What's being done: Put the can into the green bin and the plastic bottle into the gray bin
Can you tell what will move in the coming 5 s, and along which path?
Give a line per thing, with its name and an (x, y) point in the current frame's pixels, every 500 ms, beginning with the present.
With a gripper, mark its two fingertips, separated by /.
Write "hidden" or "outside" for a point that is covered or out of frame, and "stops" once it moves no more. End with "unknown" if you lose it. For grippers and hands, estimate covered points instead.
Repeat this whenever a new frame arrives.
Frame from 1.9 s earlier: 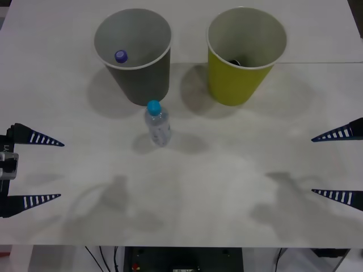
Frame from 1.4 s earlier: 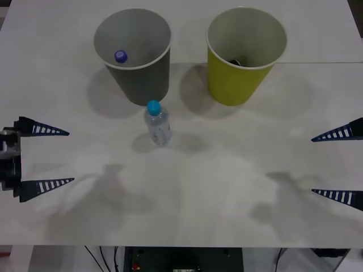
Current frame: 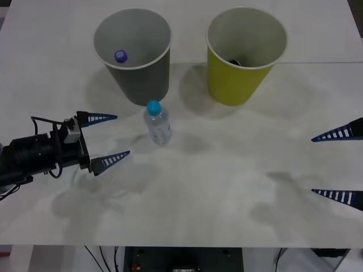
clear plastic bottle with light blue cap: (158, 124) (158, 124) (158, 124) (158, 124) (158, 123) (156, 123) (144, 123) (118, 125) (92, 115) (76, 88) (74, 58)
robot's left gripper: (127, 151)/(115, 119) (144, 145)/(131, 115) (161, 142)/(147, 112) (171, 139)/(157, 109) (175, 132)/(165, 111) (170, 123)/(169, 120) (156, 126)/(154, 122) (129, 131)/(127, 127) (103, 124)/(101, 120) (88, 98)/(86, 95) (87, 71)/(84, 68)

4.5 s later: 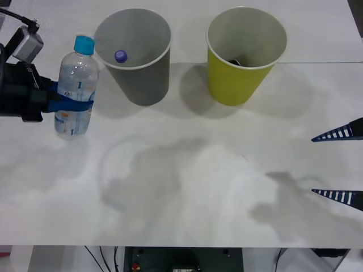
clear plastic bottle with light blue cap: (77, 90) (74, 60) (79, 26) (94, 3) (111, 15) (128, 27) (137, 34) stops
robot's left gripper: (89, 100)/(87, 97) (87, 74)/(84, 71) (90, 34)/(86, 32) (103, 5)/(100, 4) outside outside (126, 12)/outside (94, 37)/(74, 20) (64, 71)/(54, 44) (47, 93)/(42, 61) (38, 142)/(35, 101)

